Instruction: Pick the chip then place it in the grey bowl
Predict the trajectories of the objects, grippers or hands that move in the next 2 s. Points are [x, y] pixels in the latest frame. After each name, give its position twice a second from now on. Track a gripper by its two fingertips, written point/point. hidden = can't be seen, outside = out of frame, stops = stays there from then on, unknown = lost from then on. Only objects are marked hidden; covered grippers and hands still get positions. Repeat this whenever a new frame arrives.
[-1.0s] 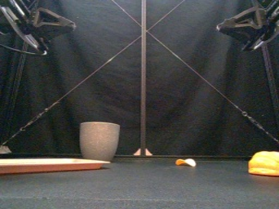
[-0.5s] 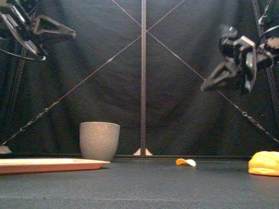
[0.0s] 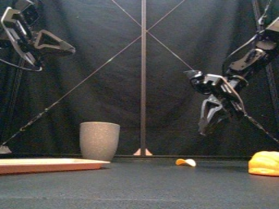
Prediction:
left gripper: [75, 49]/[74, 52] [73, 58]/[71, 60] [71, 62]/[70, 65] [71, 65]/[70, 67] [71, 67]/[69, 69]
right gripper: [201, 133]/[204, 135] [193, 143]/[189, 141] [191, 150]/[184, 147] [193, 156]/[184, 153] [194, 162]/[185, 159]

